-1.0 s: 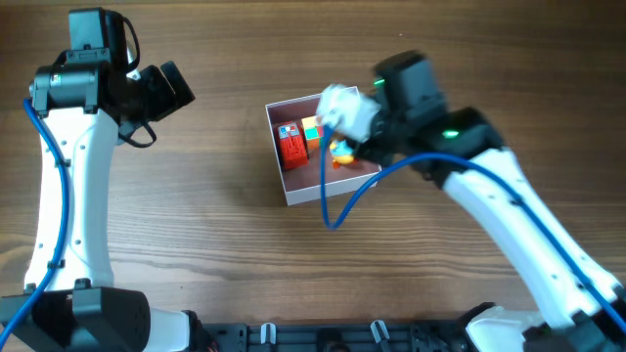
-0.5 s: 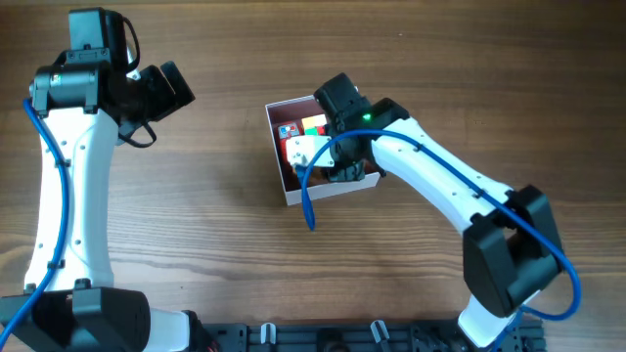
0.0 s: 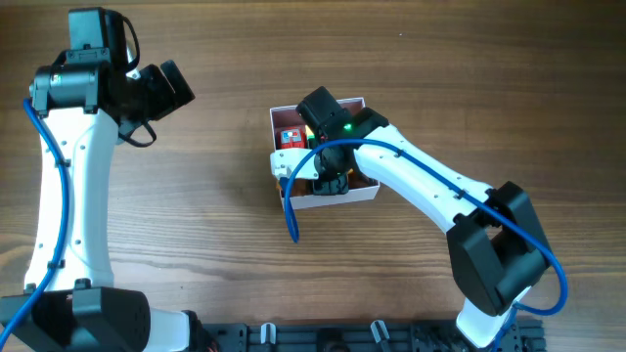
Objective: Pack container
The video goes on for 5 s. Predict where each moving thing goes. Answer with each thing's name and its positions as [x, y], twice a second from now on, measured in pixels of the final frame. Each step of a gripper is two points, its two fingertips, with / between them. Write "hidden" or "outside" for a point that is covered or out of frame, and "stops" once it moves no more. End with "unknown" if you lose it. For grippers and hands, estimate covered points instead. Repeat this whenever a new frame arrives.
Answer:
brown plush toy: [314, 179] [322, 187] [329, 186] stops
robot's left gripper: [139, 120]/[186, 92] [139, 120]/[186, 92] [139, 120]/[186, 92] [139, 120]/[186, 92] [139, 120]/[186, 92] [139, 120]/[186, 92] [139, 114]/[185, 86] [165, 85]/[216, 71] [172, 128]/[228, 120] [159, 178]/[214, 171] [159, 184]/[214, 176]
robot's right gripper: [311, 191]/[309, 172] [324, 198]/[324, 153] [322, 185]/[325, 136] [321, 170]/[321, 170] [337, 177]/[338, 176] [339, 162]/[340, 162] [389, 71]/[441, 56] [477, 71]/[533, 81] [486, 165]/[544, 179] [492, 186]/[550, 203] [493, 186]/[551, 203]

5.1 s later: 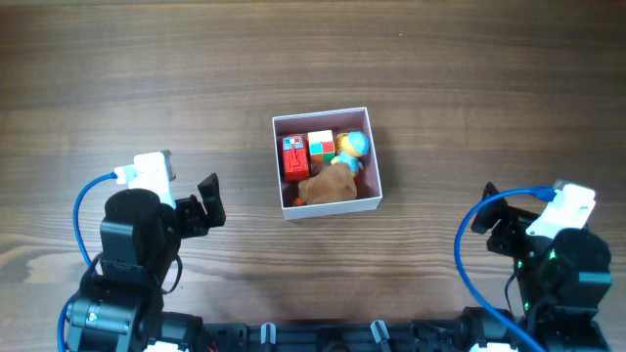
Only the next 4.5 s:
robot's left gripper: [159, 184]/[214, 176] [159, 184]/[214, 177] [158, 184]/[213, 177] [158, 184]/[213, 177] [145, 212]/[199, 201] [140, 179]/[193, 174] [156, 189]/[206, 184] stops
robot's right gripper: [489, 186]/[547, 202] [467, 176]/[524, 178] [445, 180]/[497, 178] stops

